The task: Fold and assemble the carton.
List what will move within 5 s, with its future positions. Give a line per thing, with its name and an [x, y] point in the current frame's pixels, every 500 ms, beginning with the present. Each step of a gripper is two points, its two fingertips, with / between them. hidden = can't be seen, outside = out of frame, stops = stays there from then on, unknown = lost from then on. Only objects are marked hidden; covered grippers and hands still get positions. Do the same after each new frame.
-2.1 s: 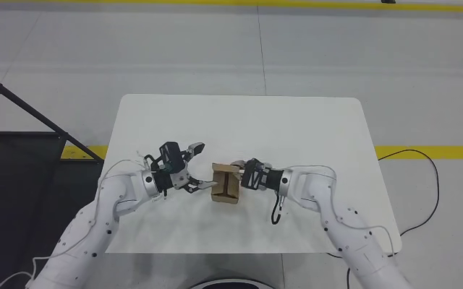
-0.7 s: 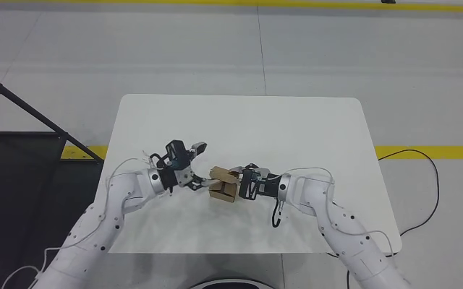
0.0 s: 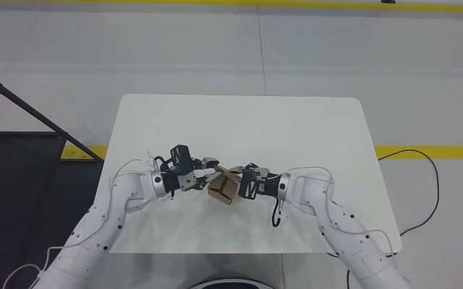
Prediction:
small brown cardboard carton: [224, 186] [231, 185] [233, 186] [235, 186] [237, 187] [239, 189] [240, 188] stops
robot's left gripper: [219, 162]/[222, 173] [221, 168]/[222, 171] [222, 167]/[224, 174] [223, 164]/[228, 186] [224, 168]/[228, 193] [228, 171]/[231, 196] [231, 176]/[233, 202] [231, 178]/[232, 205] stops
robot's right gripper: [227, 176]/[228, 171] [227, 186]/[233, 161] [233, 197]/[246, 151] [241, 197]/[257, 153] [250, 206]/[266, 164] [246, 206]/[261, 167] [243, 202]/[257, 165] [243, 199]/[258, 162] [243, 200]/[258, 162] [248, 200]/[264, 162] [246, 194]/[264, 159]

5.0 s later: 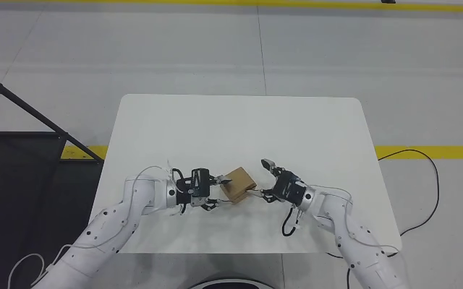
robot's left gripper: [230, 176]/[232, 207] [229, 167]/[232, 207] [228, 162]/[233, 204] [234, 168]/[235, 215] [238, 171]/[237, 222] [241, 165]/[244, 214] [244, 168]/[248, 201] [246, 171]/[249, 195] [246, 172]/[250, 196] [245, 168]/[249, 191] [245, 169]/[250, 192]
robot's right gripper: [246, 194]/[264, 159] [245, 194]/[262, 159] [249, 193]/[267, 158] [251, 196]/[270, 161] [250, 193]/[268, 159] [249, 193]/[268, 159] [253, 193]/[273, 158] [255, 196]/[274, 160] [258, 184]/[273, 162] [254, 190]/[271, 161] [263, 182]/[282, 156]

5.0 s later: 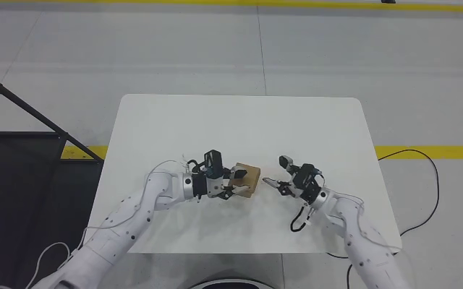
robot's right gripper: [263, 182]/[282, 156] [258, 184]/[277, 156] [255, 185]/[274, 155] [255, 186]/[274, 156] [256, 186]/[275, 155] [257, 185]/[276, 155] [256, 190]/[277, 156] [256, 189]/[276, 156] [254, 189]/[274, 156] [252, 189]/[272, 155] [251, 189]/[270, 155]

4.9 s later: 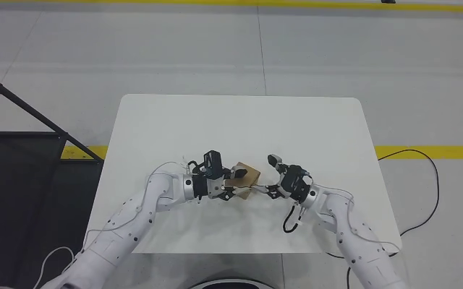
robot's left gripper: [246, 168]/[250, 193] [246, 169]/[251, 193] [246, 169]/[251, 194] [246, 169]/[251, 195] [244, 166]/[249, 192] [235, 157]/[244, 181] [236, 158]/[244, 180] stops

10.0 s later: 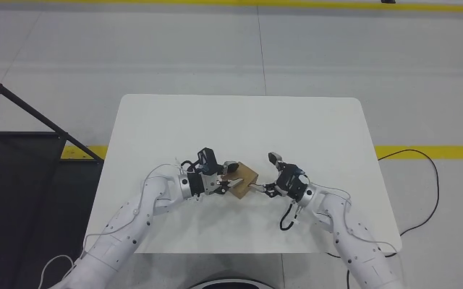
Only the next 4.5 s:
robot's left gripper: [237, 164]/[244, 184] [237, 164]/[244, 183] [237, 164]/[244, 184] [237, 164]/[244, 184] [235, 160]/[242, 180] [230, 160]/[237, 186] [222, 166]/[229, 200] [216, 158]/[229, 206] [211, 140]/[235, 183] [221, 147]/[241, 190]
robot's right gripper: [249, 187]/[271, 153] [248, 185]/[270, 151] [249, 186]/[271, 152] [251, 186]/[274, 152] [249, 188]/[272, 153] [252, 187]/[275, 152] [256, 186]/[281, 152] [256, 187]/[281, 153] [258, 186]/[283, 153] [259, 184]/[286, 151]

